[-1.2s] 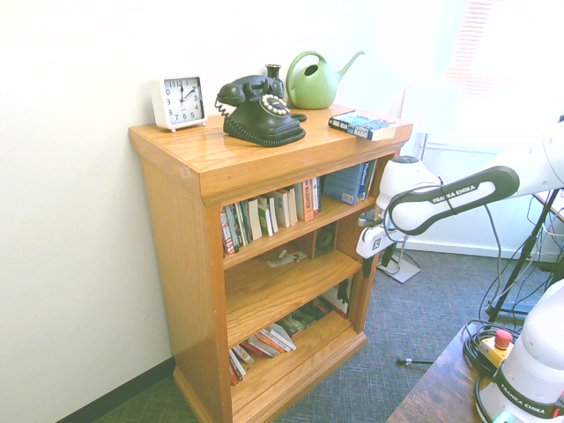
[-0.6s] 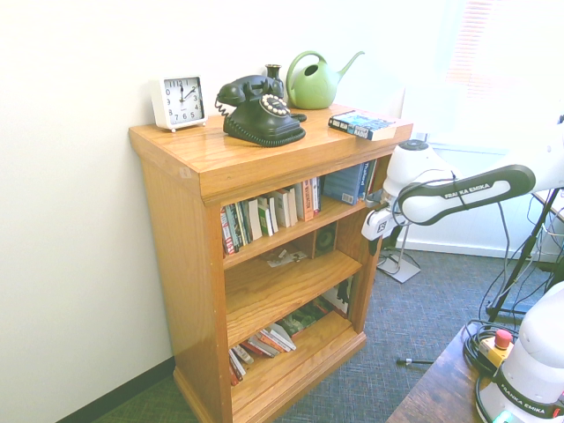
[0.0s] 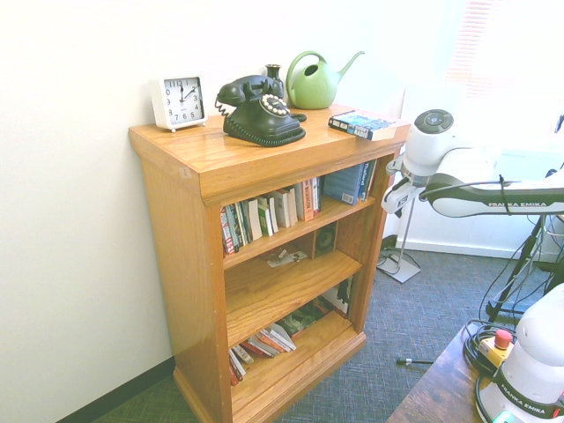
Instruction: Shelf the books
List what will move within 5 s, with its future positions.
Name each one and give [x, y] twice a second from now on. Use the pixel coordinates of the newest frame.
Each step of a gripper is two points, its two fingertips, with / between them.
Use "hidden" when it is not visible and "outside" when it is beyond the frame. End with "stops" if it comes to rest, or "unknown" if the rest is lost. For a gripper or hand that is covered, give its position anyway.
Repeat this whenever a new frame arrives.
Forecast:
blue paperback book: [362, 125] [362, 125] [362, 125] [362, 125] hidden hidden hidden hidden [362, 125] hidden [393, 135]
robot gripper: [397, 217]/[414, 209] [390, 193]/[404, 178] [383, 169]/[394, 148] [377, 152]/[385, 127] [371, 145]/[378, 121] [367, 139]/[372, 117] [366, 136]/[370, 119] [366, 134]/[369, 121] [367, 131]/[370, 121] [378, 131]/[381, 121] [394, 143]/[399, 133]

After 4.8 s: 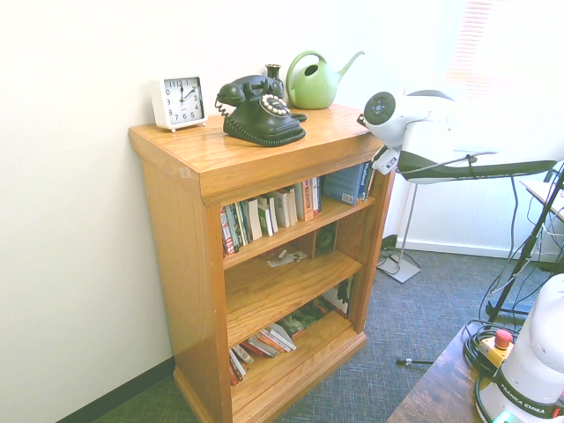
blue paperback book: [387, 126] [402, 148] [406, 179] [400, 191] [388, 193] [375, 188] [364, 188] [354, 188] [347, 188] [343, 190] [342, 190]
robot gripper: [389, 134]/[393, 124] [403, 156]/[408, 147] [406, 186]/[413, 177] [400, 197]/[408, 190] [389, 199]/[397, 193] [375, 195]/[383, 189] [366, 195]/[374, 189] [356, 194]/[364, 189] [349, 194]/[357, 189] [344, 192]/[352, 188] [339, 195]/[356, 186]

